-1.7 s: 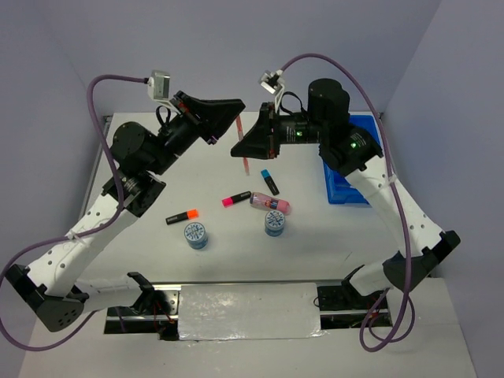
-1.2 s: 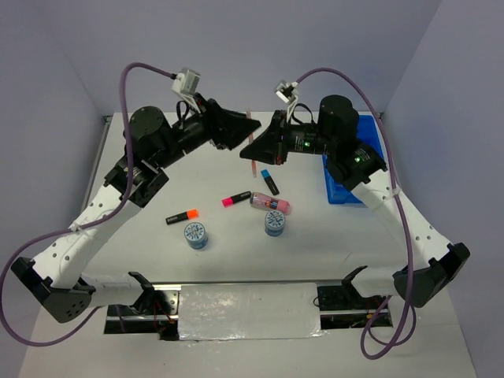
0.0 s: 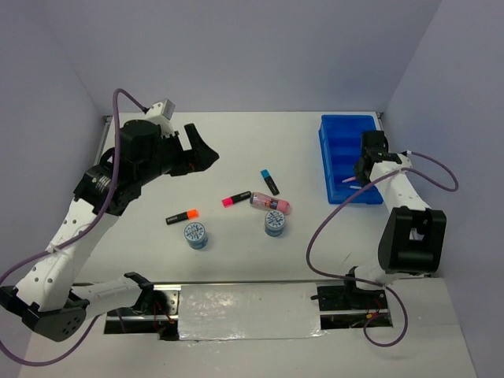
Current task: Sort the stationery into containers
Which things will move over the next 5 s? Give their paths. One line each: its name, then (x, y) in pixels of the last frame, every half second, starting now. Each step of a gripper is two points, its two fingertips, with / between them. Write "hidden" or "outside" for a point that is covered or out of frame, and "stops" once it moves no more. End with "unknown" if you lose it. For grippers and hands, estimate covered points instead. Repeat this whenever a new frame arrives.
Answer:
blue jar with patterned lid: (274, 223) (274, 223) (274, 223) (274, 223) (274, 223) (282, 195) (305, 161) (349, 159) (348, 160) (343, 163) (340, 165)
robot's left gripper: (191, 158)/(217, 154) (198, 158)/(223, 156) (194, 161)/(220, 158) (184, 170)/(212, 165) (184, 176)/(211, 172) (185, 180)/(212, 176) (186, 177)/(213, 174) (186, 175)/(213, 173) (187, 174)/(214, 172) (185, 175)/(212, 173) (143, 186)/(171, 171)
robot's right gripper: (360, 177)/(361, 179) (358, 177)/(360, 185) (350, 150)/(363, 172) (266, 187)/(291, 181) (262, 217)/(286, 207) (264, 224)/(281, 216) (310, 144)/(330, 146) (344, 154)/(362, 160) (339, 156)/(357, 162) (333, 155)/(357, 163) (251, 166)/(275, 160)

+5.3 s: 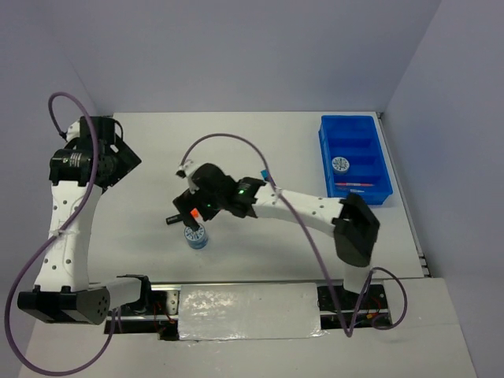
blue jar with patterned lid: (196, 235) (196, 235) (228, 196) (279, 141) (357, 155) (362, 162) (361, 164) (361, 165) (361, 165) hidden hidden
robot's left gripper: (106, 186)/(132, 165) (111, 186)/(138, 169) (115, 184)/(142, 168) (129, 185)/(155, 171) (144, 181)/(169, 170) (147, 182)/(172, 171) (148, 180)/(172, 169) (185, 180)/(210, 178) (245, 174)/(260, 192) (264, 181)/(272, 199) (260, 199)/(266, 215)
robot's right gripper: (186, 222)/(205, 204) (184, 236)/(202, 217) (189, 243)/(202, 228) (281, 130)/(301, 132) (363, 149)/(380, 158) (355, 156)/(371, 165) (353, 157)/(375, 169) (351, 135)/(375, 147) (315, 167)/(336, 175) (307, 183)/(328, 188) (303, 168)/(324, 171)

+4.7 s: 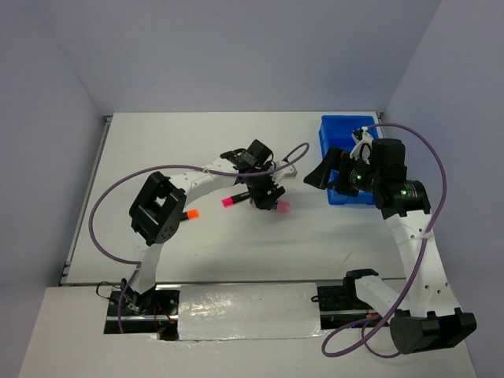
clear tube with pink cap: (270, 203) (271, 207) (275, 198) (287, 180) (307, 157) (335, 130) (359, 113) (355, 118) (348, 126) (350, 130) (351, 132)
robot's left gripper: (263, 193)/(270, 208) (261, 202)/(267, 216) (259, 217)/(265, 230) (288, 159)/(300, 169) (294, 170)/(305, 177) (229, 151)/(255, 150) (206, 173)/(232, 175) (199, 177)/(226, 179) (191, 177)/(218, 177) (163, 181)/(191, 173) (161, 187)/(189, 179)
robot's right gripper: (305, 179)/(326, 185) (303, 165)/(324, 168) (309, 157)/(331, 162) (296, 156)/(311, 165) (294, 151)/(299, 156) (342, 118)/(346, 131) (367, 104)/(370, 116) (357, 110)/(360, 121) (353, 98)/(360, 119) (306, 95)/(328, 106) (265, 171)/(284, 166)

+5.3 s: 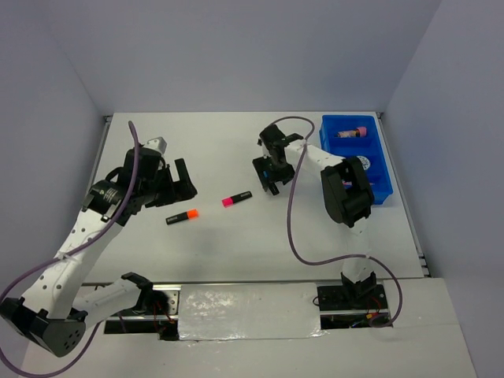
blue-capped highlighter: (270, 182) (269, 180) (302, 149) (337, 141) (345, 146) hidden (344, 149) (344, 149) (344, 149) (344, 149) hidden
pink-capped highlighter: (236, 198) (236, 198) (236, 198) (236, 198) (236, 198) (236, 198) (236, 198) (236, 198) (236, 199) (241, 196) (320, 141)
robot's left gripper: (168, 196)/(195, 190) (170, 199)/(197, 195) (174, 201)/(200, 197) (176, 202)/(202, 198) (180, 203)/(205, 200) (163, 198)/(190, 189) (155, 192)/(182, 183) (161, 204)/(188, 198) (162, 208)/(188, 204) stops
robot's right gripper: (265, 190)/(283, 184) (269, 186)/(275, 184) (334, 125)/(338, 130) (337, 140)/(339, 146) (347, 128)/(350, 144) (298, 112)/(315, 122) (233, 166)/(255, 166) (244, 189)/(252, 171) (234, 207)/(237, 188) (233, 201)/(234, 196) (313, 139)/(319, 142)

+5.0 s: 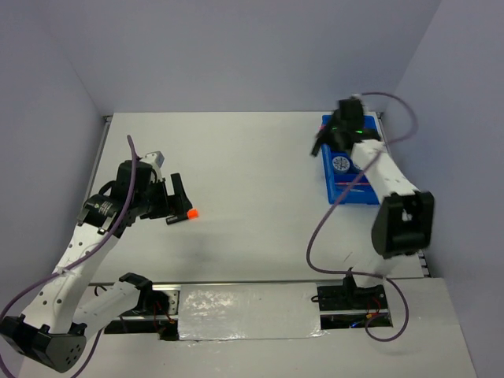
pink-capped highlighter: (319, 141) (346, 147) (343, 152) (343, 152) (343, 152) hidden (343, 152) stops
orange-capped highlighter: (182, 217) (182, 217) (182, 217) (182, 217) (182, 217) (182, 217) (182, 217) (182, 217) (182, 217) (184, 217) (207, 211)
robot's left gripper: (164, 209)/(191, 205) (167, 208)/(193, 204) (164, 210)/(191, 206) (166, 207)/(193, 202) (169, 203)/(195, 197) (162, 199)/(187, 194) (115, 201)/(139, 182) (116, 184)/(142, 165) (134, 178)/(160, 165) (140, 179)/(166, 168) (139, 180)/(165, 170)
robot's right gripper: (314, 138)/(320, 142) (353, 142)/(353, 149) (355, 138)/(354, 144) (361, 120)/(360, 142) (305, 92)/(324, 104) (255, 154)/(276, 149) (195, 194)/(222, 198) (177, 216)/(198, 227) (178, 213)/(195, 224) (187, 212)/(193, 216) (216, 203)/(222, 205)

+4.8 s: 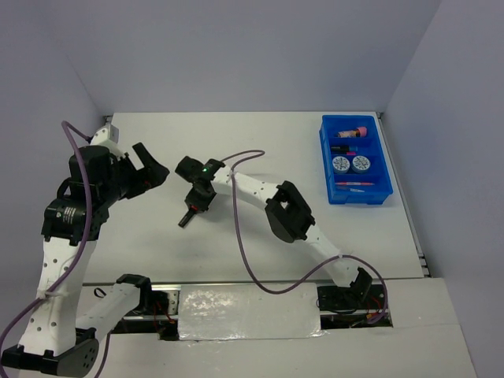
orange-capped highlighter: (190, 215) (229, 205) (241, 207) (245, 211) (246, 213) (305, 171) (351, 140) (355, 143) (355, 151) stops
robot's left gripper: (141, 180)/(167, 169) (134, 179)/(162, 169) (132, 178)/(160, 168) (130, 179)/(159, 169) (129, 177)/(158, 166) (127, 174)/(156, 163) (130, 175)/(158, 164) (134, 173)/(161, 162) (136, 174)/(163, 163) (123, 168)/(153, 158) (114, 197)/(145, 188)
robot's right gripper: (194, 210)/(198, 213) (232, 200)/(236, 201) (245, 202)/(248, 202) (241, 208)/(247, 207) (242, 208)/(248, 207) (287, 148)/(293, 150) (369, 135)/(371, 141) (361, 138)/(362, 144) (358, 130)/(362, 144) (334, 115)/(360, 123) (369, 188)/(404, 193)

